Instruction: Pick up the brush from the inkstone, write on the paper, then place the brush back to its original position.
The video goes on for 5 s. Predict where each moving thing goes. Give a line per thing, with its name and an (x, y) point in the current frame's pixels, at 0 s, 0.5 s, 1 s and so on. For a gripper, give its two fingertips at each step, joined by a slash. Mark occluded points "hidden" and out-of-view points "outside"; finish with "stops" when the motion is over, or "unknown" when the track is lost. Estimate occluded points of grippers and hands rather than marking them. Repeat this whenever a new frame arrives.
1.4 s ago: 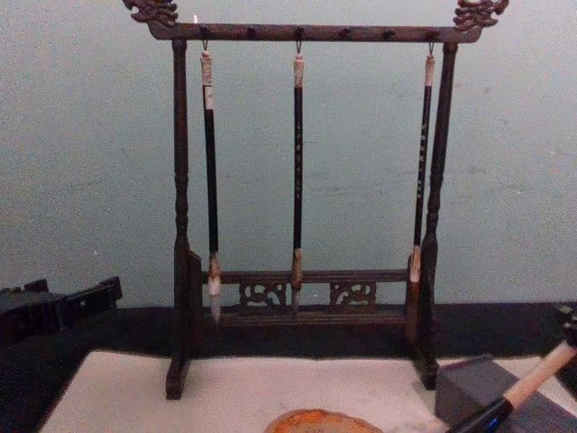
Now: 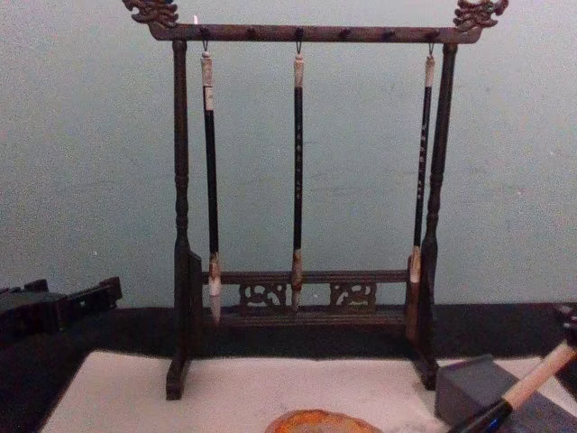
robot's right gripper: (561, 307)/outside (561, 307)/outside (563, 305)/outside (567, 289)/outside outside outside outside outside (571, 320)/outside (553, 317)/(573, 371) (541, 314)/(560, 368)

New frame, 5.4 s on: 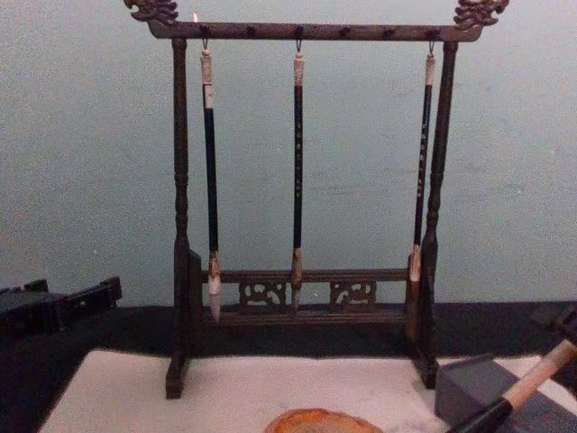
large calligraphy brush with tan and black handle: (508, 403) (508, 403) (508, 403) (508, 403) (510, 399) (512, 386) (502, 347) (468, 325) (399, 328) (339, 332) (304, 361)
robot's right gripper: (542, 313)/(561, 367) (543, 320)/(557, 359) (551, 334)/(555, 348) (552, 336)/(556, 347) (552, 337)/(556, 347) (562, 308)/(565, 319) (561, 245)/(563, 256) (513, 202)/(518, 211) (417, 188)/(426, 191) (342, 174)/(353, 177) (307, 219)/(319, 221)

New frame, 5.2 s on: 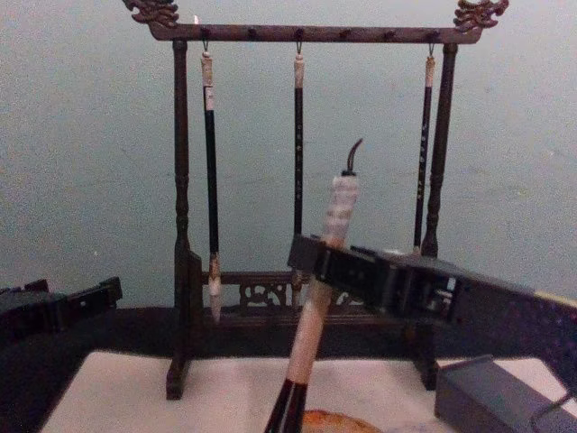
large calligraphy brush with tan and black handle: (297, 380) (338, 401) (421, 386) (478, 349) (388, 333) (339, 379) (376, 412) (453, 379) (405, 317) (327, 377) (336, 417)
robot's right gripper: (302, 242)/(314, 243) (342, 271)/(353, 271) (429, 258)/(439, 258) (495, 220)/(503, 221) (404, 173)/(414, 175) (325, 259)/(337, 259) (393, 287)/(403, 287) (472, 256)/(481, 257) (440, 170)/(449, 173) (318, 219)/(330, 220) (347, 294)/(358, 294)

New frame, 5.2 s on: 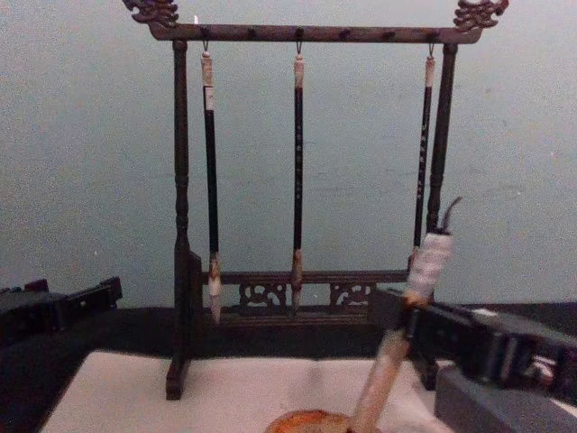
large calligraphy brush with tan and black handle: (363, 428) (413, 397) (444, 353) (412, 273) (418, 271) (423, 301) (429, 330) (436, 350) (442, 360) (449, 368) (455, 375)
robot's right gripper: (376, 299)/(386, 299) (466, 277)/(474, 278) (481, 219)/(489, 222) (450, 137)/(458, 143) (469, 155)/(477, 162) (470, 197)/(478, 204) (472, 240)/(480, 247) (483, 267)/(491, 274) (493, 284)/(501, 292) (502, 301)/(510, 308) (512, 317)/(520, 325)

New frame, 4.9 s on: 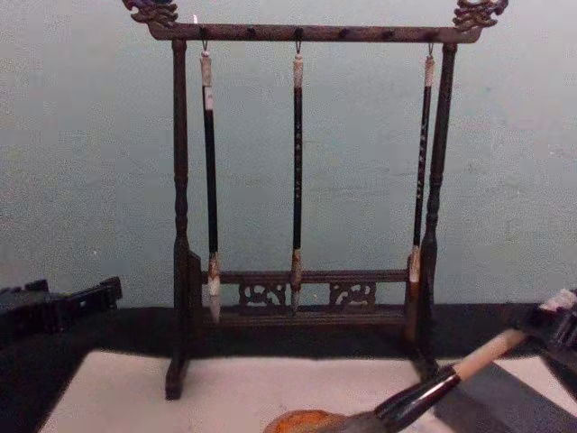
large calligraphy brush with tan and black handle: (454, 374) (455, 377) (455, 377) (459, 381) (461, 386) (463, 391) stops
robot's right gripper: (510, 314)/(519, 321) (512, 319)/(520, 327) (507, 318)/(520, 330) (495, 306)/(529, 337) (498, 308)/(545, 347) (497, 323)/(548, 360) (512, 334)/(567, 366) (530, 353)/outside (538, 378)/outside (481, 361)/(554, 320) (455, 362)/(527, 314)

